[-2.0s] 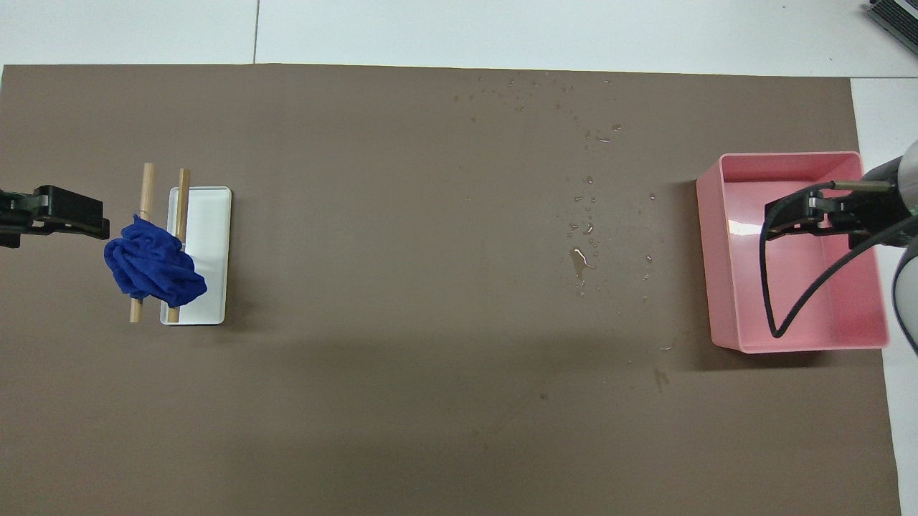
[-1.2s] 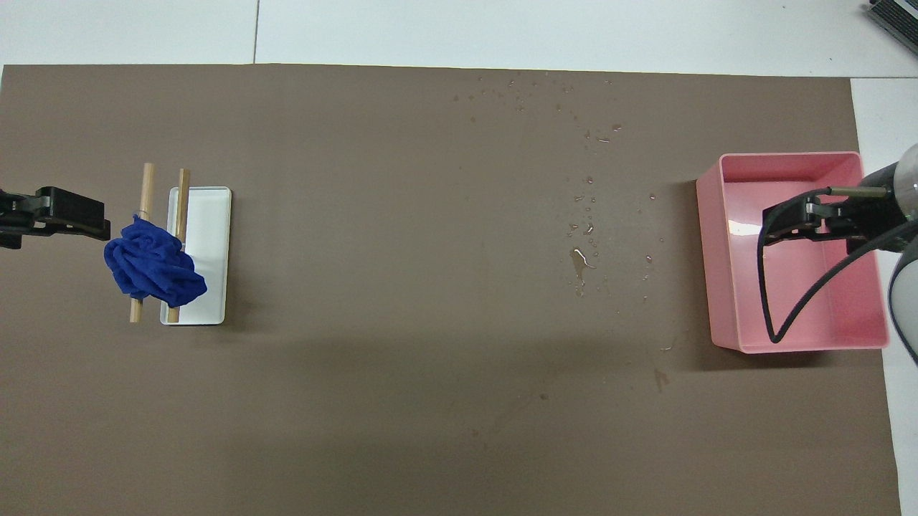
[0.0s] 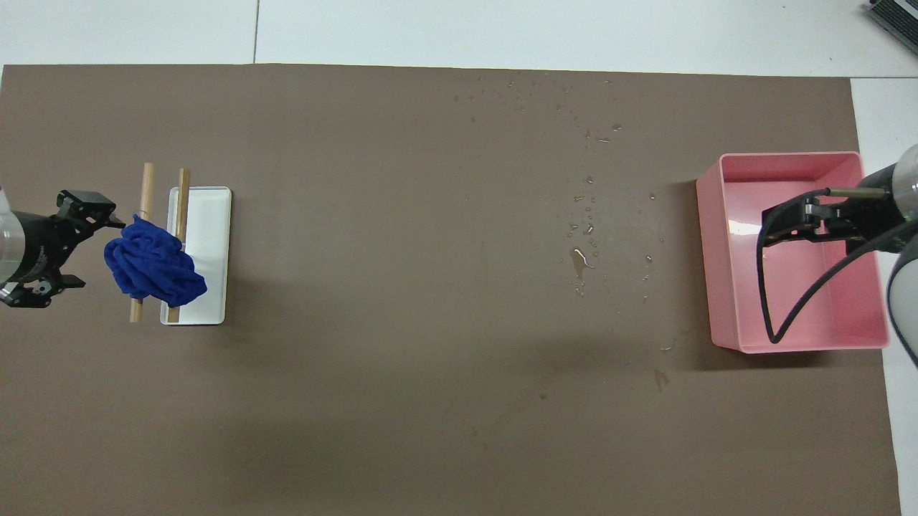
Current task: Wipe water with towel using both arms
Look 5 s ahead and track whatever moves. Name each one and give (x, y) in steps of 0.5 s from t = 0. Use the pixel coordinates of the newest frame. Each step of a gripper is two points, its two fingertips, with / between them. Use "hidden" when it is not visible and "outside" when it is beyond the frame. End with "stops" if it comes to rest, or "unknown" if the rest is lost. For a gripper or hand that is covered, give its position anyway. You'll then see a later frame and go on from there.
blue towel: (153, 264) (153, 264) (153, 264) (158, 265) (165, 265) (240, 245) (297, 230) (466, 218) (573, 243) stops
robot's left gripper: (114, 222)/(77, 277) (133, 218)/(110, 275) (141, 219)/(121, 276) (145, 234)/(134, 265) (153, 242)/(147, 256) (207, 221)/(204, 236) (315, 201)/(318, 218) (471, 191)/(478, 210) (570, 226)/(578, 246) (567, 219)/(575, 239) (552, 196)/(573, 245)
robot's right gripper: (847, 246)/(767, 238) (846, 246)/(766, 239) (845, 248)/(765, 240) (845, 248)/(766, 241) (846, 249)/(766, 241) (842, 248)/(762, 238) (733, 257)/(675, 208) (633, 254)/(598, 180) (589, 261)/(558, 183) (572, 249)/(556, 210) (570, 231)/(565, 220)

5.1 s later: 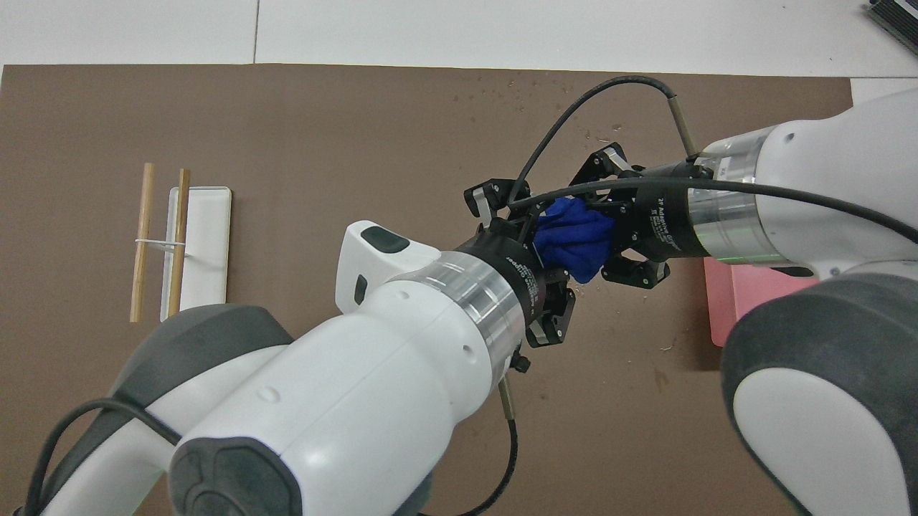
blue towel: (574, 238) (612, 164) (617, 100) (618, 91) (599, 121) (598, 152) (592, 208) (590, 269) (588, 320) (626, 292) (662, 257)
robot's left gripper: (538, 187)/(567, 251) (366, 157)/(406, 234) (266, 166)/(286, 245) (204, 189)/(181, 265) (130, 220)/(73, 278) (104, 233)/(31, 274) (94, 232)/(13, 253) (92, 213)/(10, 228) (125, 219)/(44, 229) (132, 225)/(49, 234) (138, 227)/(56, 233)
robot's right gripper: (580, 227)/(575, 216) (617, 158)/(613, 149) (623, 86)/(619, 79) (623, 77)/(618, 72) (598, 121)/(593, 117) (597, 154)/(592, 150) (590, 210)/(585, 206) (585, 279)/(578, 275) (593, 334)/(587, 332) (637, 297)/(629, 294) (673, 246)/(666, 243)

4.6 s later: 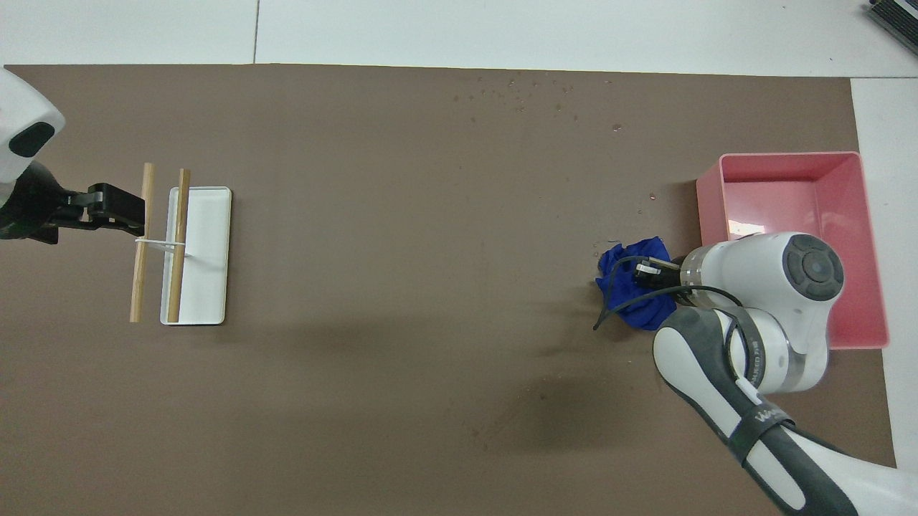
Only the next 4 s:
blue towel: (637, 282) (670, 250) (771, 241) (822, 288) (799, 300) (772, 302) stops
robot's left gripper: (136, 225)/(53, 234) (136, 228)/(54, 232) (148, 228)/(69, 233) stops
robot's right gripper: (649, 283)/(642, 280) (685, 237)/(677, 233) (819, 227)/(811, 224) (834, 285)/(826, 283) (802, 294)/(773, 289) (845, 250)/(781, 245) (838, 228)/(759, 221) (890, 235)/(807, 230) (869, 243)/(787, 236)

